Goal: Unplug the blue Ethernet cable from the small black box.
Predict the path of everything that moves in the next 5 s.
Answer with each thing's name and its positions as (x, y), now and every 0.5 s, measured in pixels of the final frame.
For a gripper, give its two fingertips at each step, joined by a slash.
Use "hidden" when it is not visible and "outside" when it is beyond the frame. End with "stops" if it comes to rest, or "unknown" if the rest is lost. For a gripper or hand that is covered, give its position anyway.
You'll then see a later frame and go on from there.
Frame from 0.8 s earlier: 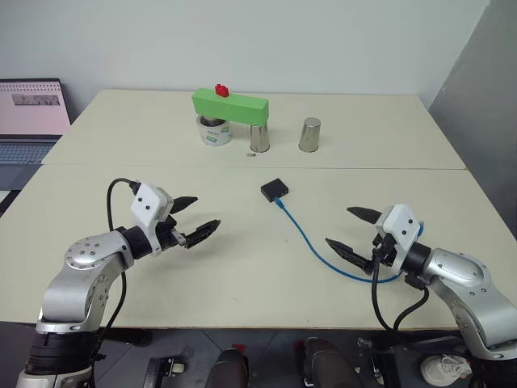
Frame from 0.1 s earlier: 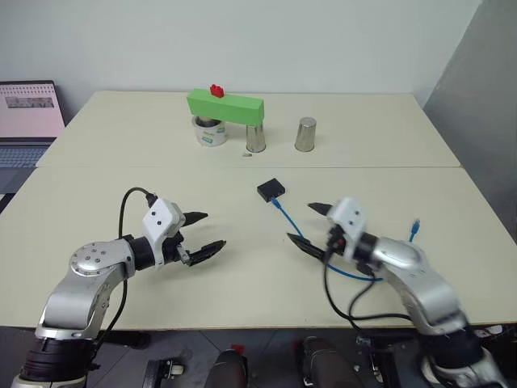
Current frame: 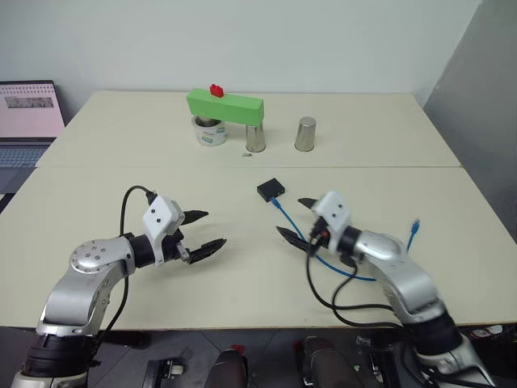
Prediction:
small black box: (272, 190) (272, 190) (268, 195) (260, 215) (252, 224) (250, 226) (260, 232) (272, 237) stops
blue Ethernet cable: (349, 269) (349, 269) (358, 267) (368, 264) (369, 260) (369, 261) (374, 266) (378, 272) stops
left gripper: (209, 213)/(227, 239) (205, 209)/(223, 234) (211, 215)/(227, 233) (232, 221)/(241, 237) (251, 224)/(254, 236) (257, 227)/(258, 236) (265, 232)/(265, 243) (275, 235)/(274, 249) stops
right gripper: (297, 200)/(275, 226) (281, 195)/(264, 211) (281, 204)/(273, 212) (280, 218)/(279, 223) (276, 224)/(277, 230) (284, 227)/(286, 242) (292, 226)/(292, 251) (287, 224)/(281, 246) (284, 238)/(281, 251) (284, 241)/(284, 246) (288, 240)/(286, 249)

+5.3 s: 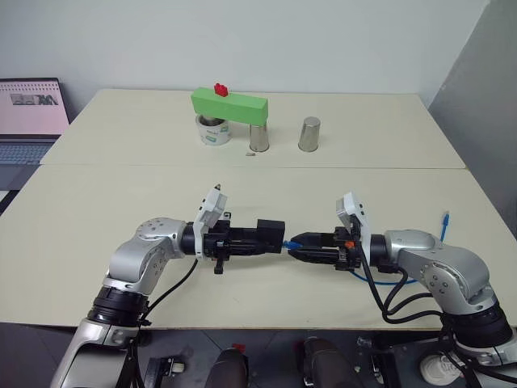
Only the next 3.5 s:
small black box: (271, 237) (271, 237) (272, 237) (266, 240) (254, 244) (236, 220) (213, 186) (191, 184)
blue Ethernet cable: (377, 273) (377, 273) (377, 273) (381, 275) (388, 279) (398, 276) (408, 269) (408, 269)
left gripper: (274, 234)/(273, 248) (274, 235)/(273, 248) (275, 235)/(275, 249) (269, 238)/(267, 251) (258, 242)/(255, 255) (238, 218)/(240, 229) (213, 183)/(220, 191) (185, 183)/(204, 186)
right gripper: (290, 239)/(288, 251) (286, 238)/(283, 251) (285, 238)/(282, 251) (290, 240)/(287, 250) (298, 241)/(296, 249) (314, 222)/(308, 234) (328, 196)/(316, 217) (297, 200)/(286, 223)

